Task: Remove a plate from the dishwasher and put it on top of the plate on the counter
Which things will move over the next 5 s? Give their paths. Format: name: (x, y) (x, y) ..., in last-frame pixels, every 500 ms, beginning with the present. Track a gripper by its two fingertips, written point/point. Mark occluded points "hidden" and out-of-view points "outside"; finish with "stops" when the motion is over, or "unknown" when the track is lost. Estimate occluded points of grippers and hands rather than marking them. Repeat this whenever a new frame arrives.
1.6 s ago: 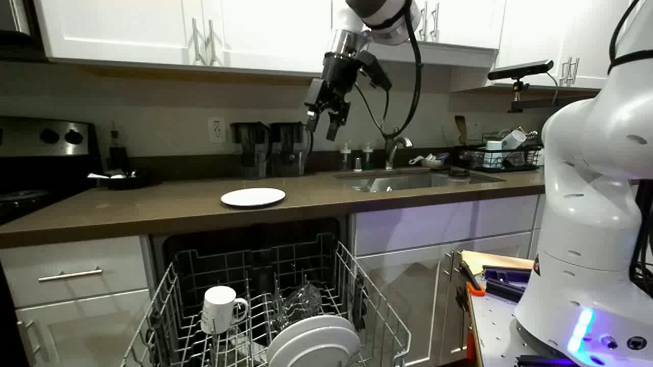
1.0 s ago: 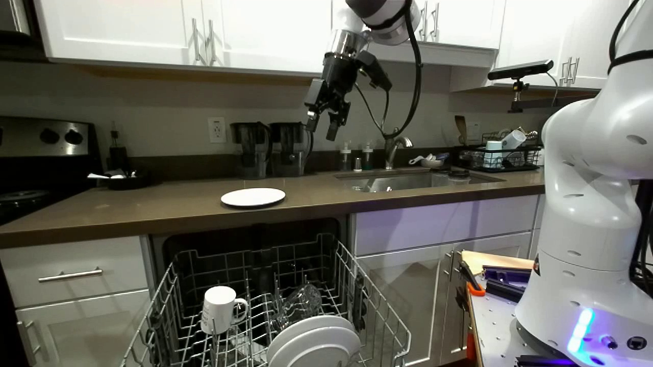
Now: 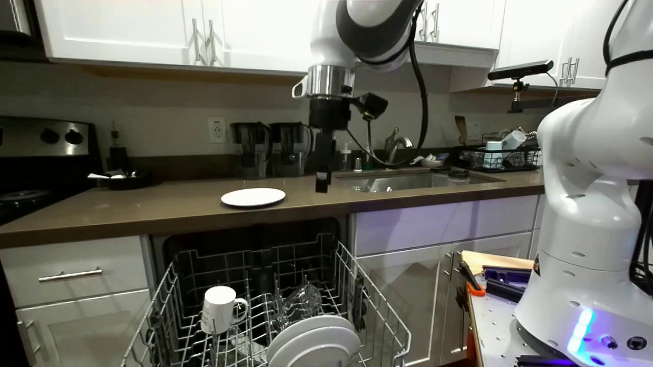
white plate: (311, 346) (311, 346) (311, 346) (311, 346) (311, 345) (311, 345) (311, 343) (310, 342) (308, 332) (311, 345) (311, 346)
gripper: (326, 185)/(321, 193) (319, 219)/(319, 234) (322, 230)/(322, 246) (325, 274)/(327, 298) (321, 321)/(327, 353) (313, 332)/(321, 365) (314, 344)/(319, 365) (312, 336)/(317, 355) (309, 309)/(315, 342) (315, 314)/(324, 349) (315, 320)/(325, 355)

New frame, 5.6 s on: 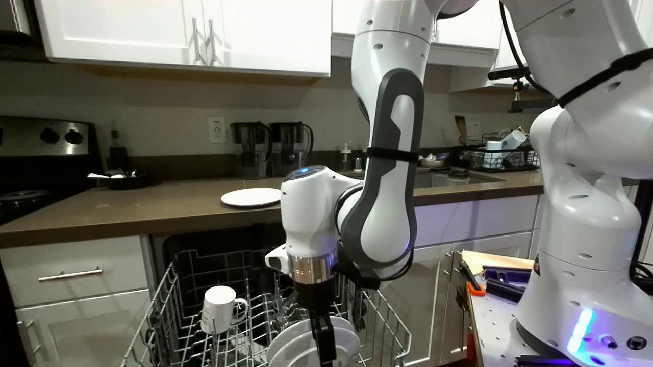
white plate: (314, 357) (314, 357) (314, 358) (313, 354) (314, 348) (315, 342) (318, 331) (318, 313) (309, 289) (299, 268) (289, 253)
gripper: (317, 333)/outside (318, 350)/outside (318, 352)/(320, 363) (316, 349)/(317, 355) (317, 344)/(318, 349) (319, 337)/(320, 342) (320, 322)/(321, 327) (323, 301)/(325, 305) (313, 270)/(315, 273) (305, 255)/(307, 259) (296, 243)/(297, 247)

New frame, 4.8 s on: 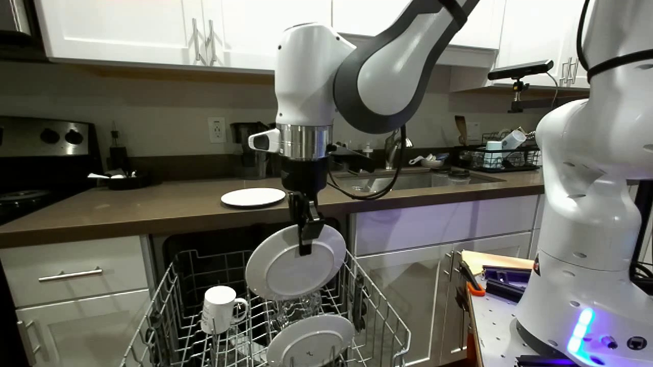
white plate: (296, 261) (280, 241) (275, 221) (271, 206) (267, 203) (262, 196) (254, 183) (248, 182) (245, 181) (248, 184) (249, 187)
gripper: (303, 249)/(305, 253) (286, 234)/(287, 239) (282, 218)/(282, 223) (277, 204)/(277, 210) (269, 203)/(269, 209) (265, 196)/(265, 201) (259, 185)/(258, 190) (250, 184)/(249, 189) (245, 186)/(244, 191) (249, 184)/(248, 188) (251, 188)/(250, 192)

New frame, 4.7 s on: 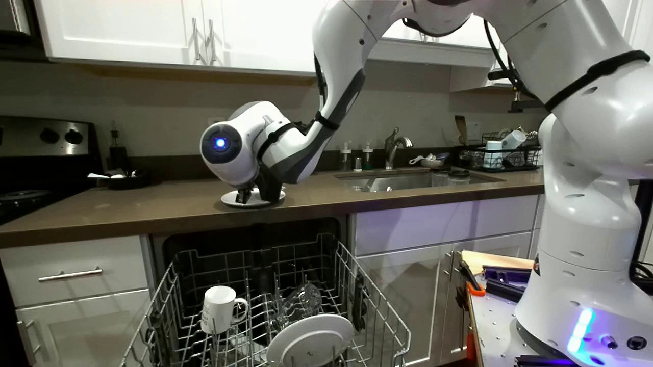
gripper: (251, 184)/(250, 188) (250, 189)/(249, 193) (249, 188)/(247, 195) (253, 184)/(248, 200) (254, 177)/(247, 202) (255, 177)/(248, 202) (256, 178)/(248, 202) stops

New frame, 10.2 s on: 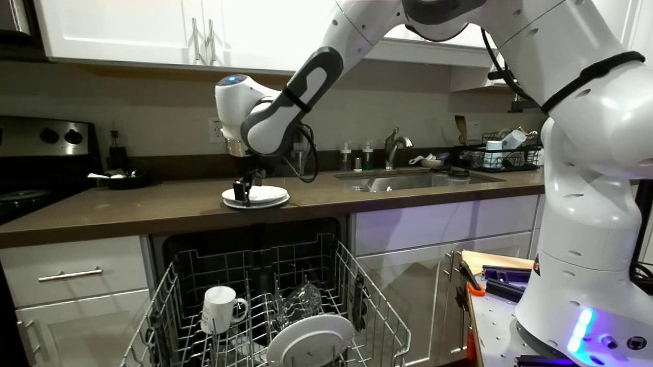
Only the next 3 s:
gripper: (258, 187)/(247, 205) (260, 189)/(248, 206) (260, 187)/(248, 204) (256, 181)/(245, 200) (254, 186)/(244, 206) (254, 194)/(244, 214) (273, 188)/(265, 205)

